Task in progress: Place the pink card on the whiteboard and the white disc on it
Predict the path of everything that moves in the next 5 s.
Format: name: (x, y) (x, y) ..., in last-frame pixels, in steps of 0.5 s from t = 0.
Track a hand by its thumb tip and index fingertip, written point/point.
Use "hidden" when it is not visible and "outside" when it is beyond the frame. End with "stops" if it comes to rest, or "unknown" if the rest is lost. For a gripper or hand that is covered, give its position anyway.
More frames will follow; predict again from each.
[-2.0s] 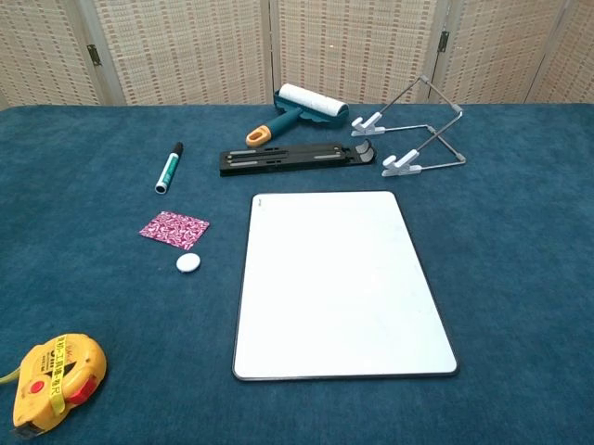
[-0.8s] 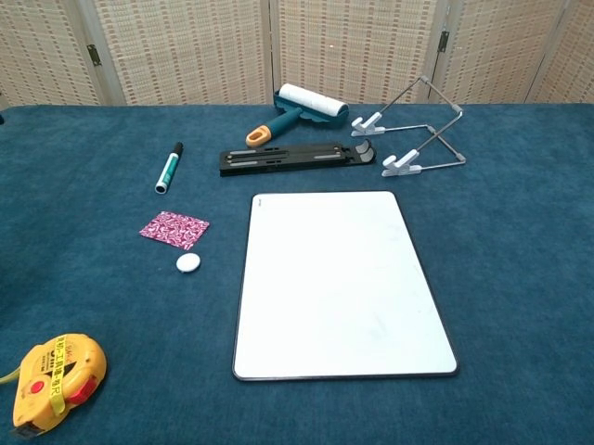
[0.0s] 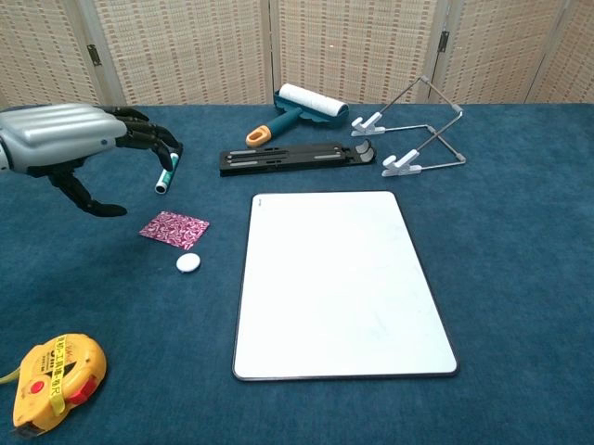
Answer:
pink patterned card: (175, 229) (175, 229) (175, 229) (175, 229) (174, 230) (175, 230) (172, 224) (210, 203) (284, 222) (313, 241) (312, 254)
five-fingered robot hand: (124, 211)/(170, 170) (146, 232)/(192, 196) (152, 238)/(194, 206) (154, 242)/(194, 211) (156, 243)/(192, 218) (158, 242)/(192, 218) (154, 235)/(187, 210) (190, 216)/(227, 187) (264, 234)/(303, 207) (291, 248)/(329, 219) (246, 247)/(286, 213)

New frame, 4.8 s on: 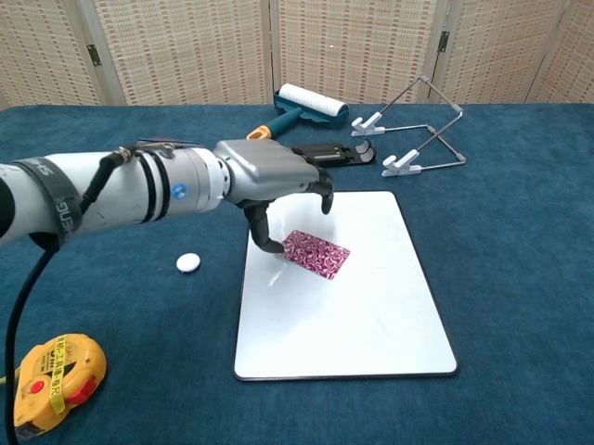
white disc: (188, 262) (188, 262) (188, 262) (188, 262) (190, 261) (191, 261) (191, 259) (223, 240) (280, 234) (313, 245) (317, 251)
five-fingered robot hand: (282, 248)/(326, 212) (191, 244)/(226, 214) (182, 259)/(212, 233) (175, 271)/(202, 249) (181, 271)/(203, 251) (182, 270)/(202, 251) (183, 268)/(202, 250) (215, 251)/(234, 233) (272, 245)/(290, 227) (305, 255)/(322, 238) (308, 256)/(348, 220)

